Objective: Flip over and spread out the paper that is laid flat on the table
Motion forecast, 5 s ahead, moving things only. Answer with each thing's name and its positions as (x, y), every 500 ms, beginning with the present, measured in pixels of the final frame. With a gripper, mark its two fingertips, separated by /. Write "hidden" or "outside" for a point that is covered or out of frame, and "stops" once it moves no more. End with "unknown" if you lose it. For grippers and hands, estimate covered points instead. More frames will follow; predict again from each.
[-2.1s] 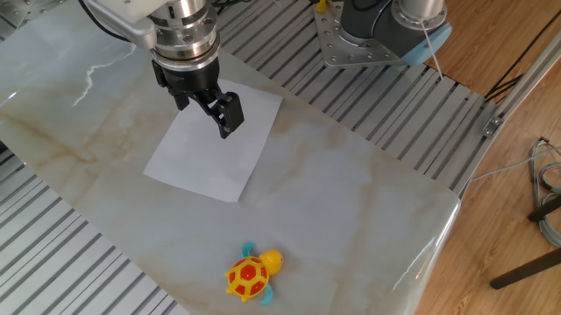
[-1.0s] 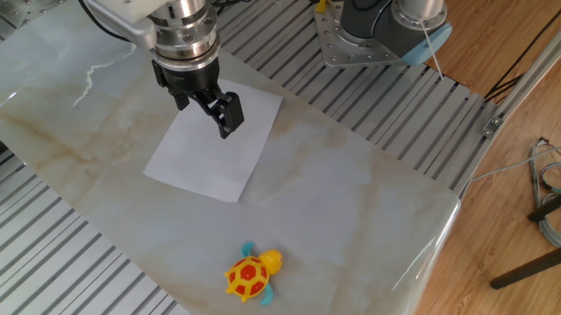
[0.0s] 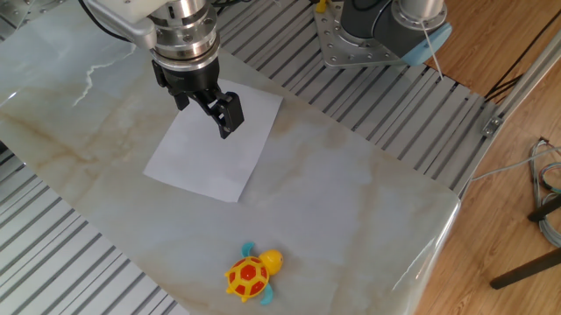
gripper: (224, 131)/(186, 105) (213, 134)/(193, 122) (208, 145)/(187, 133) (209, 146)/(183, 132) (208, 142)/(181, 129) (212, 141)/(181, 128) (214, 140)/(180, 128) (220, 139)/(176, 129) (221, 138)/(178, 129) (209, 144)/(164, 139) (201, 146)/(157, 140)

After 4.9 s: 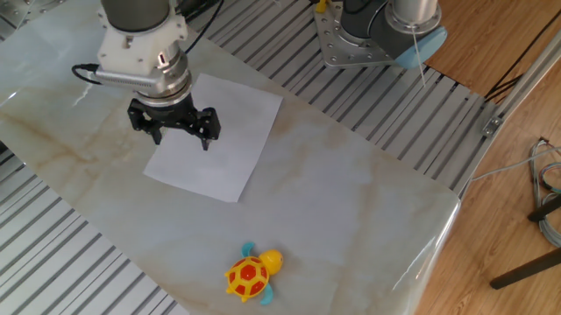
gripper: (203, 146)/(160, 140) (185, 153)/(142, 151) (178, 156)/(137, 156) (171, 170)/(132, 171) (171, 174)/(135, 174) (177, 172)/(141, 173) (175, 170)/(140, 171) (177, 170)/(142, 170) (179, 169)/(146, 170) (173, 171)/(149, 171) (163, 172)/(161, 172)

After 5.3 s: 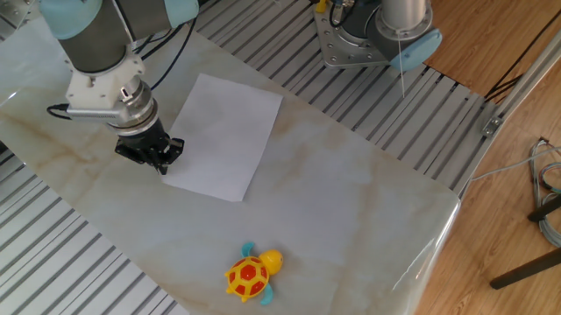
white sheet of paper: (220, 137) (222, 137) (224, 139) (226, 133) (224, 121) (218, 105) (212, 93) (206, 88) (201, 78) (192, 76) (184, 81)
gripper: (163, 171)/(163, 171) (166, 165)/(166, 165) (167, 163)/(167, 163) (171, 142)/(170, 141) (167, 130)/(167, 130) (168, 101)/(167, 101) (168, 95)/(168, 95) (177, 85)/(176, 85) (176, 77)/(176, 77) (166, 72)/(165, 72) (159, 78)/(158, 78)

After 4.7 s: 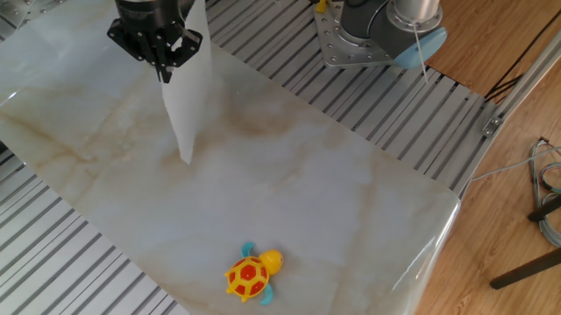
white sheet of paper: (187, 77) (181, 84) (176, 90) (175, 97) (177, 108) (181, 99) (188, 100) (175, 106) (161, 108) (156, 108) (148, 110)
gripper: (166, 76)/(165, 76) (149, 84)/(148, 83) (155, 91)/(154, 91) (157, 101)/(157, 101) (158, 105)/(157, 104) (164, 99)/(163, 99) (162, 100)/(162, 100) (139, 107)/(138, 107) (128, 113)/(127, 113) (121, 110)/(120, 110) (114, 110)/(113, 110)

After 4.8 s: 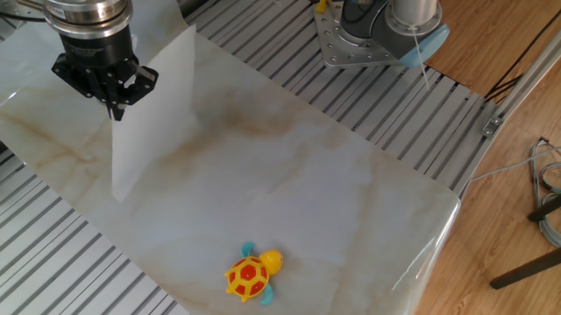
white sheet of paper: (152, 112) (142, 108) (139, 117) (151, 127) (156, 134) (141, 137) (126, 140) (120, 141) stops
gripper: (118, 112)/(117, 112) (112, 109)/(111, 109) (118, 122)/(117, 121) (128, 137)/(127, 137) (153, 144)/(107, 137) (157, 147)/(107, 141) (155, 143)/(108, 138) (160, 139)/(113, 134) (146, 139)/(134, 137) (138, 133)/(137, 133) (134, 145)/(134, 145)

